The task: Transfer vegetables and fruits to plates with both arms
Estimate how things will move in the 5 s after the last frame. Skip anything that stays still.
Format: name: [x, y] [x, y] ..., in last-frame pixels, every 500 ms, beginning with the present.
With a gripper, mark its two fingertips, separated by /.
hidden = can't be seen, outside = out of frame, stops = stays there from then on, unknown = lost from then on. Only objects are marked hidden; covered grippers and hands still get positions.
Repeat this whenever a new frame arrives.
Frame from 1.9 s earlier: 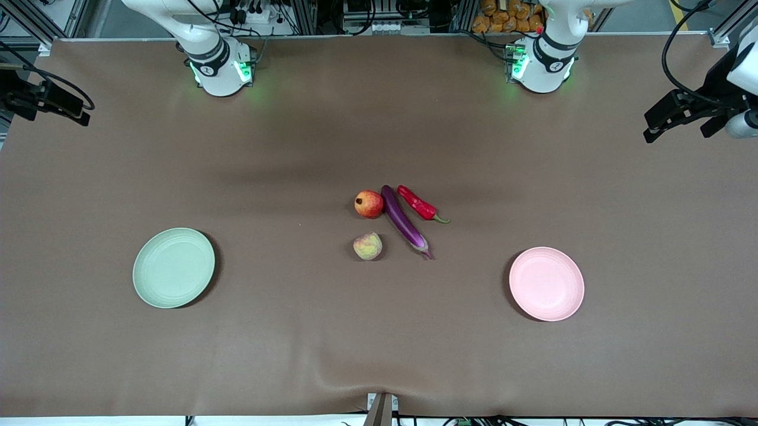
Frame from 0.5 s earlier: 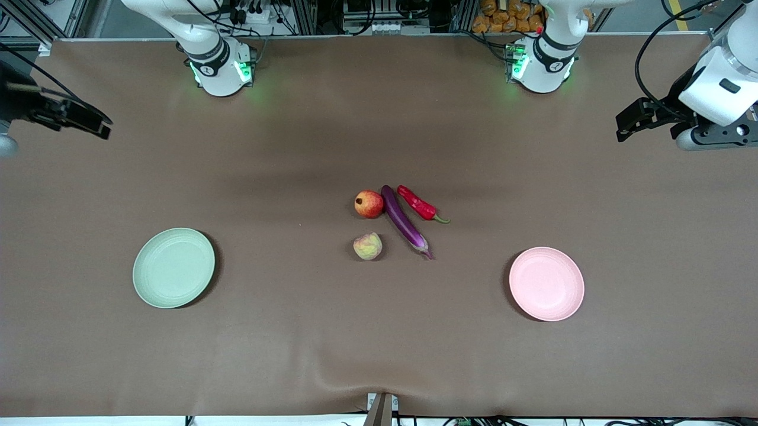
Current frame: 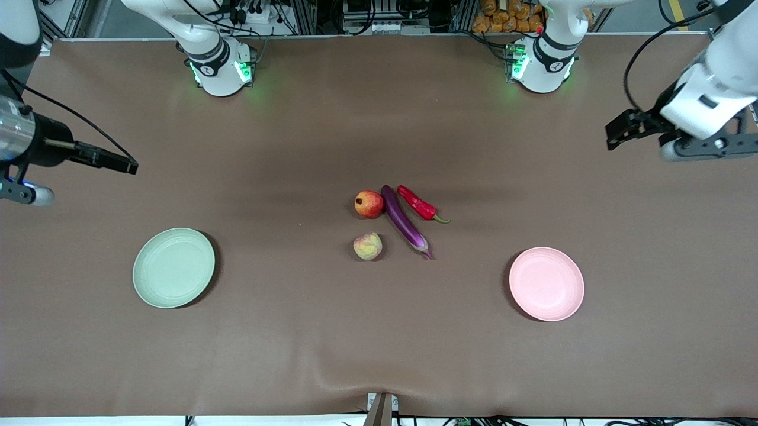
red chili pepper: [419, 205] [419, 205] [419, 205] [419, 205] [419, 205] [419, 205] [427, 208] [455, 216] [525, 240] [565, 264] [565, 277]
robot's left gripper: [608, 149]/[655, 146] [530, 175]/[571, 172] [461, 197]/[494, 186] [425, 214]/[452, 199] [414, 221]/[433, 205] [415, 216]/[432, 201] [420, 212]/[429, 205] [451, 219]/[461, 212] [524, 245]/[537, 240] [566, 277]/[579, 273] [569, 299]/[581, 294]
robot's right gripper: [98, 160]/[136, 170] [109, 171]/[146, 180] [117, 175]/[155, 185] [169, 170]/[204, 186] [243, 170]/[273, 194] [276, 176]/[303, 199] [318, 185]/[345, 201] [336, 191]/[362, 204] [355, 192]/[381, 201] [357, 197]/[383, 206] [361, 201]/[382, 209]

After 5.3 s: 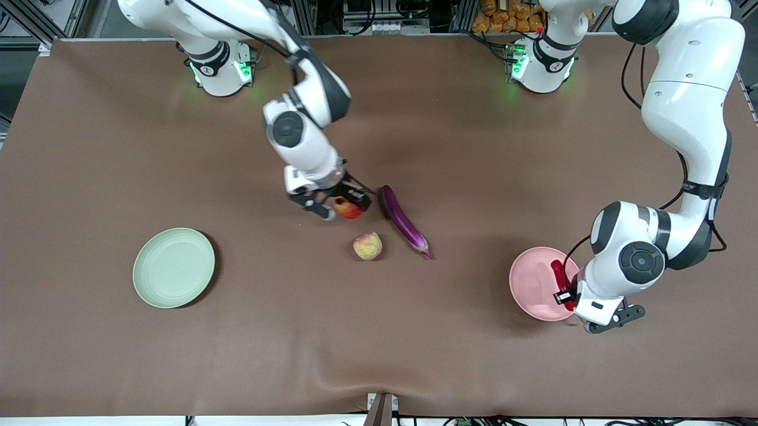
red pomegranate: [348, 207] [256, 207] [188, 245] [191, 247] [193, 249] stops
long purple eggplant: [404, 221] [404, 221] [404, 221] [404, 221] [404, 221] [404, 221] [407, 225] [441, 239] [511, 258] [540, 271] [542, 279]
robot's left gripper: [563, 298]/[575, 294] [561, 303]/[585, 293] [540, 302]/[569, 285] [470, 282]/[492, 257] [420, 256]/[440, 231] [399, 243]/[417, 218] [403, 240]/[415, 223] [444, 258]/[453, 250] [521, 282]/[533, 277] [535, 294]/[546, 289] [544, 299]/[555, 295]
robot's right gripper: [340, 197]/[362, 208] [248, 198]/[272, 211] [181, 237]/[203, 245] [160, 250]/[184, 253] [165, 249]/[191, 252] [198, 240]/[224, 252] [231, 233]/[256, 249] [263, 231]/[285, 252] [336, 226]/[355, 251] [357, 233]/[374, 257] [361, 235]/[378, 259]

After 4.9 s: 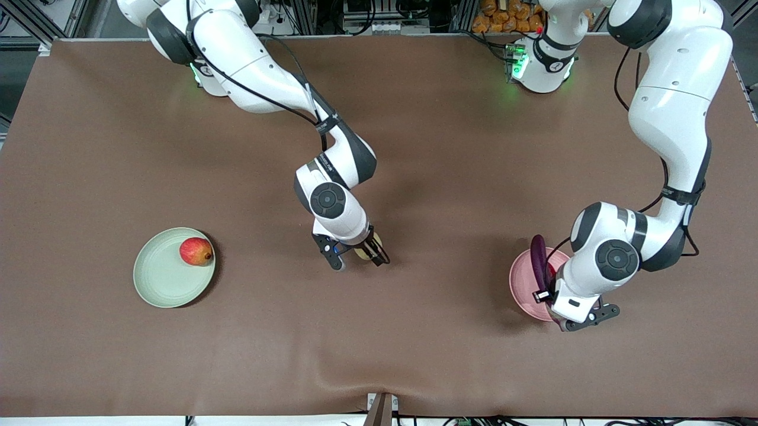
yellow-green peach: [367, 246] [363, 253] [263, 257] [184, 263] [158, 268] [162, 272] stops
robot's left gripper: [542, 298]/[553, 294] [544, 302]/[561, 295] [537, 306]/[568, 295] [557, 289]/[592, 277] [597, 247]/[641, 242] [629, 204]/[676, 200] [641, 165]/[691, 161] [653, 141]/[703, 138] [649, 140]/[699, 138] [638, 136]/[688, 133] [638, 133]/[687, 131]
robot's right gripper: [361, 234]/[378, 258] [358, 244]/[372, 265] [260, 250]/[280, 270] [166, 257]/[190, 269] [146, 264]/[169, 271] [138, 264]/[167, 271] [109, 234]/[144, 237] [77, 175]/[118, 176] [51, 142]/[97, 146] stops

